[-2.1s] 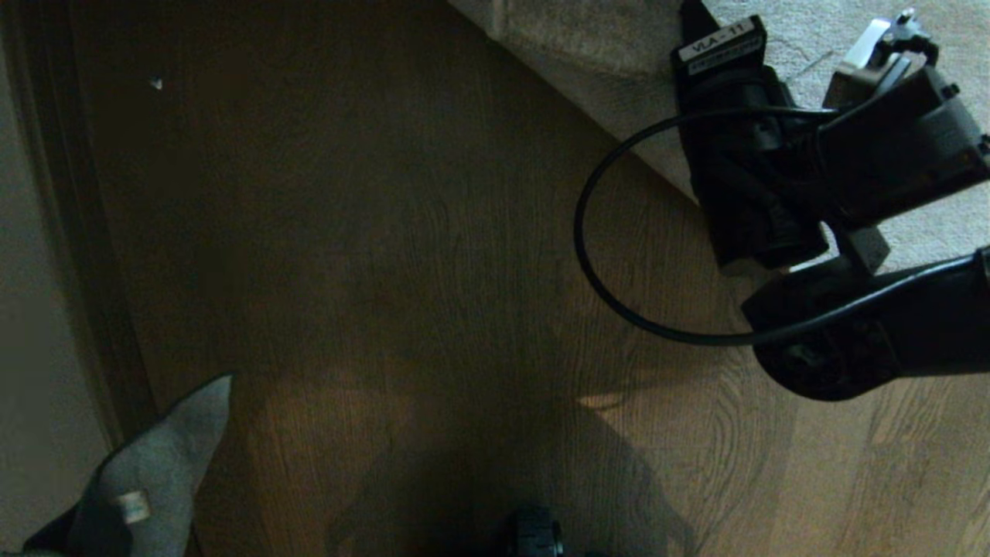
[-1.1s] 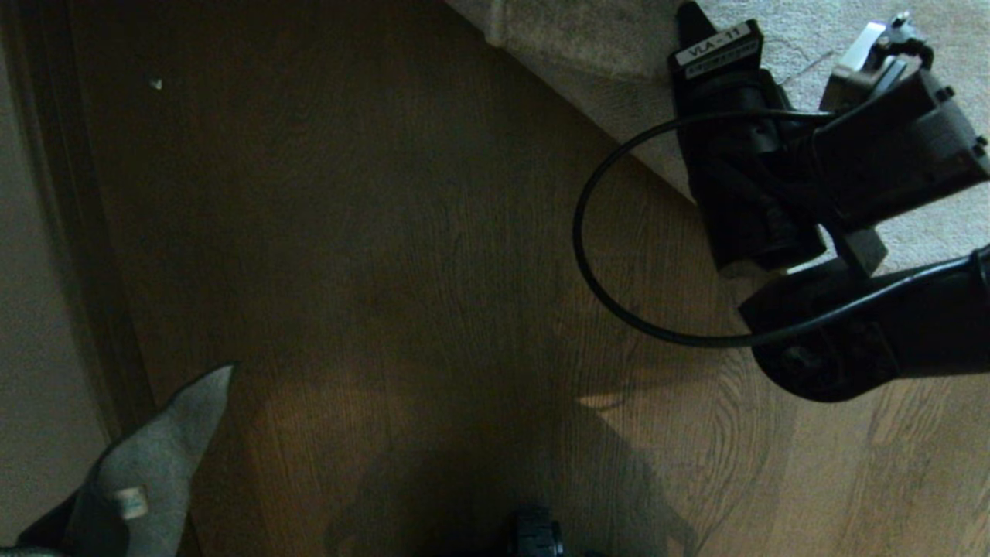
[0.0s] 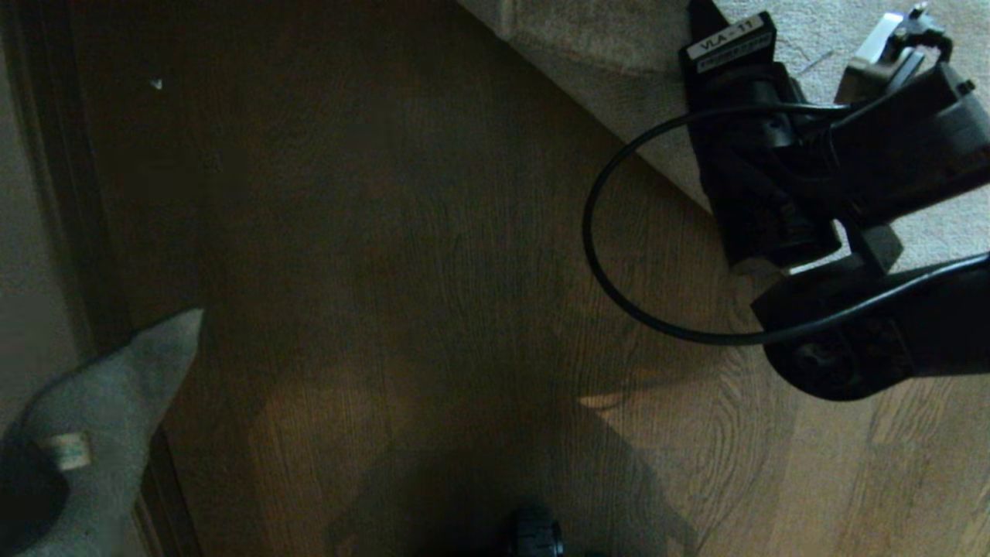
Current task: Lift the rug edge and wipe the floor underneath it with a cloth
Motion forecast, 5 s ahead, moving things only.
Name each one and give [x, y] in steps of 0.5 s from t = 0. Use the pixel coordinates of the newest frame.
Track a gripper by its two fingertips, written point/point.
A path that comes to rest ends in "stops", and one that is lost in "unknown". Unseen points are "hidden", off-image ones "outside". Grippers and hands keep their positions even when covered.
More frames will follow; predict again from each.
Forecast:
grey cleaning cloth: [87, 449] [115, 373] [243, 306] [414, 272] [480, 229] [487, 195] [460, 151] [428, 119] [389, 101] [381, 103] [433, 143]
robot's left gripper: outside outside [197, 319]/[200, 320] [389, 276]/[392, 277] [482, 224]/[484, 224] [484, 188]/[487, 188] [451, 140]/[453, 139] [407, 105]/[409, 105] [338, 85]/[340, 85] [349, 88]/[352, 88] [424, 148]/[427, 148]
robot's right gripper: [686, 19]/[688, 38] [680, 24]/[683, 42] [674, 25]/[677, 42] [670, 31]/[673, 48] [671, 34]/[674, 50] [683, 33]/[685, 50] [684, 34]/[686, 51] [683, 35]/[686, 51] [681, 38]/[683, 54] [677, 42]/[680, 58] [676, 44]/[678, 60]

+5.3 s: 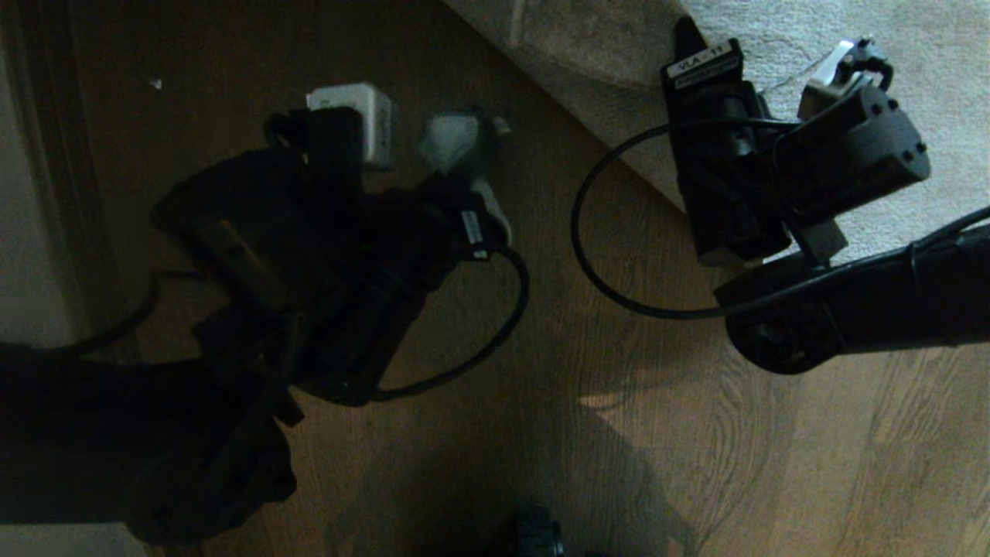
grey cleaning cloth: [467, 170] [520, 191] [524, 193] [478, 146] [408, 112] [347, 85] [403, 144] [464, 174] [481, 161] [439, 128] [389, 108]
robot's left gripper: [458, 172]/[461, 172] [517, 195]/[520, 195] [529, 201]/[531, 201] [443, 152]/[446, 152] [363, 112]/[365, 112] [309, 86]/[312, 85] [397, 151]/[400, 151] [455, 182]/[458, 182] [478, 158]/[480, 158] [427, 132]/[430, 131] [355, 111]/[357, 111]

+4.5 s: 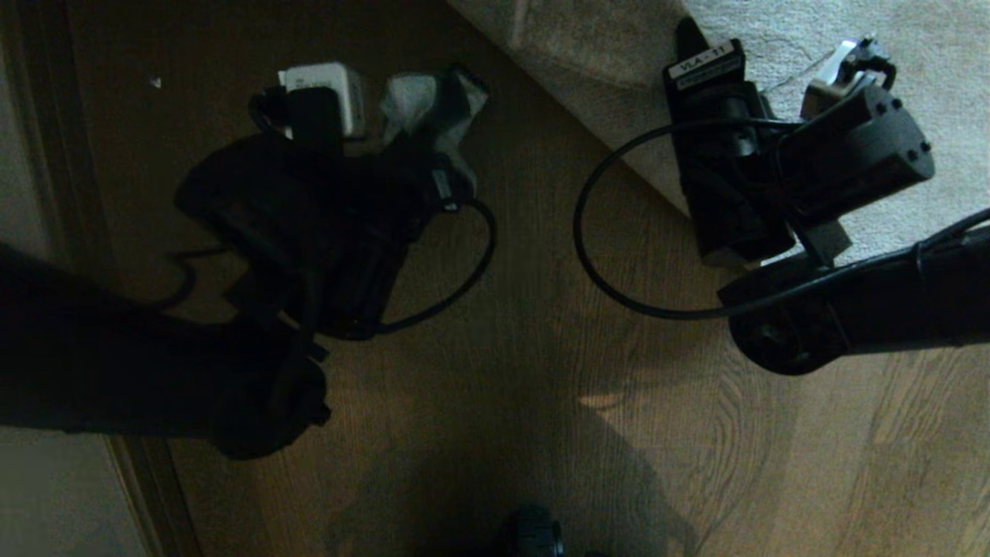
grey cleaning cloth: [436, 125] [385, 107] [361, 139] [365, 195] [427, 225] [481, 216] [476, 198] [444, 174] [416, 156] [371, 137] [326, 120]
robot's left gripper: [422, 130]/[425, 130] [350, 110]/[353, 110] [307, 127]/[310, 127] [346, 209]/[349, 209] [414, 232]/[416, 232] [481, 230]/[484, 230] [475, 207]/[478, 207] [424, 183]/[426, 183] [384, 161]/[386, 161] [327, 139]/[330, 139] [278, 123]/[281, 123]
robot's right gripper: [678, 43]/[681, 59] [680, 41]/[683, 57] [680, 41]/[683, 57] [679, 41]/[682, 57] [678, 45]/[681, 61] [678, 46]/[681, 61] [676, 50]/[679, 66] [674, 51]/[677, 67] [671, 52]/[674, 67] [664, 53]/[667, 68] [661, 57]/[665, 72]

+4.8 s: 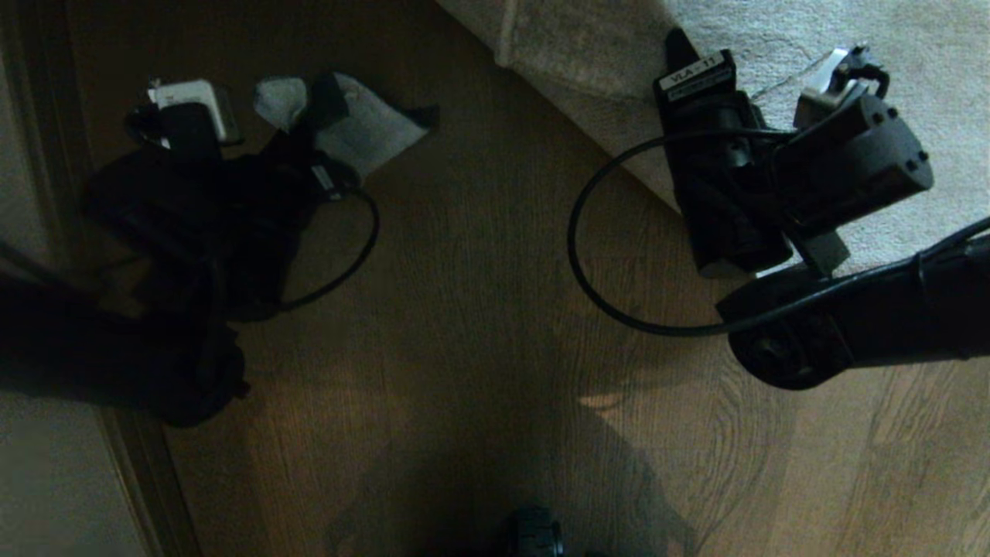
grey cleaning cloth: [343, 127] [300, 109] [241, 155] [182, 204] [126, 260] [94, 363] [127, 460] [189, 508] [223, 515] [189, 512] [170, 499]
light grey rug: [767, 116] [764, 116] [762, 117] [760, 117] [758, 118] [758, 118] [757, 118] [755, 118] [753, 119] stops
robot's left gripper: [299, 130]/[301, 130] [249, 112]/[252, 111] [183, 129]/[186, 128] [115, 185]/[119, 184] [63, 276]/[67, 275] [25, 374]/[30, 374] [4, 534]/[9, 533] outside outside outside outside
robot's right gripper: [662, 55]/[666, 70] [657, 57]/[661, 72] [654, 57]/[658, 73] [652, 64]/[656, 79] [639, 68]/[644, 83] [637, 66]/[642, 81] [639, 67]/[644, 82] [637, 67]/[643, 81] [629, 73]/[635, 87] [622, 72]/[628, 87] [619, 66]/[624, 82]

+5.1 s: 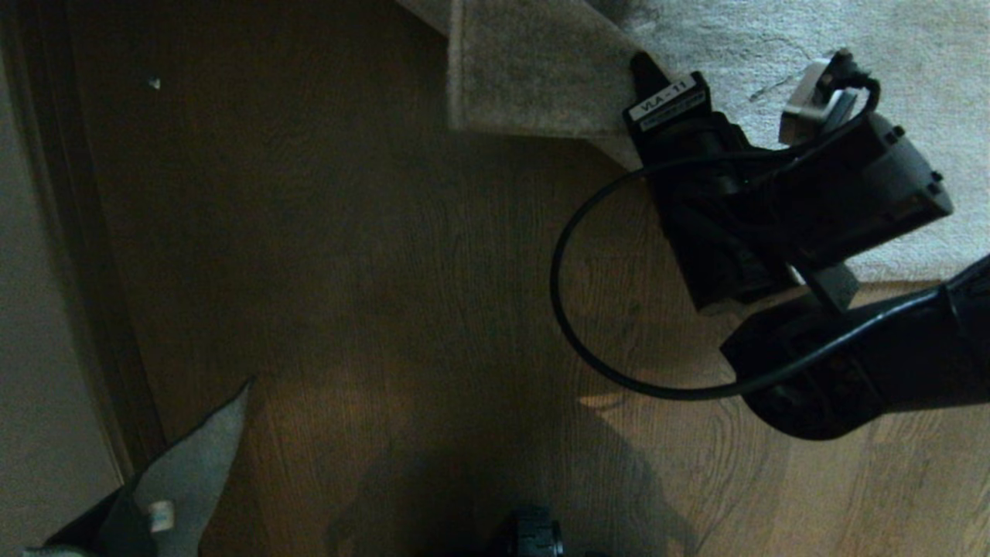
light grey rug: [746, 119] [732, 122] [696, 130] [676, 132] [678, 136] stops
robot's right gripper: [619, 67]/[625, 82] [601, 82]/[608, 96] [532, 129]/[540, 140] [485, 165]/[495, 174] [479, 170]/[493, 183] [455, 209]/[498, 239] [387, 288]/[453, 311] [364, 346]/[440, 357] [462, 331]/[495, 340] [565, 319]/[567, 320] [596, 267]/[597, 268]

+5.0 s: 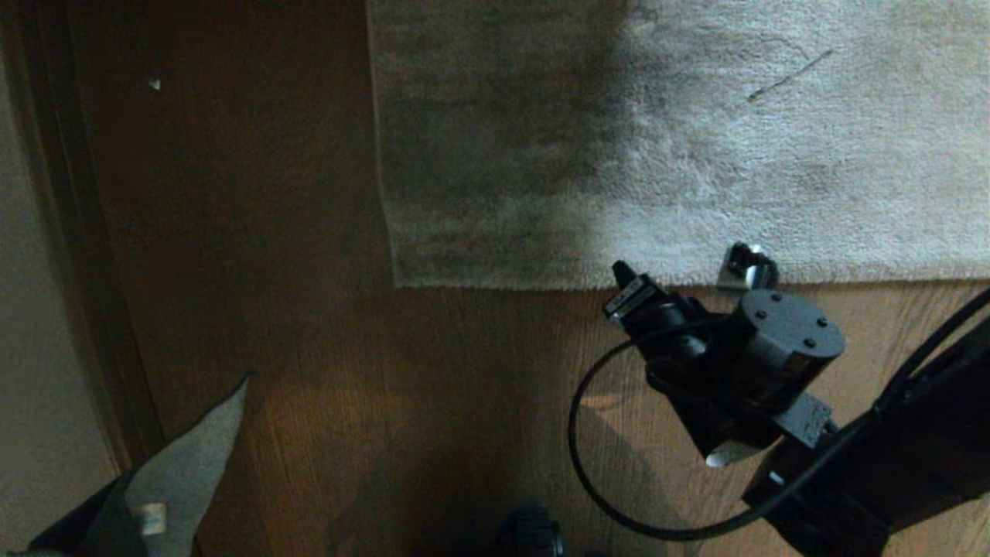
robot's right gripper: [596, 267]/[597, 268] [588, 262]/[589, 263] [559, 250]/[560, 251] [547, 259]/[548, 260] [540, 268]/[541, 268] [550, 256]/[552, 257] [586, 273]/[587, 274] [655, 319]/[656, 319] [812, 327]/[814, 327] [980, 308]/[983, 309] outside

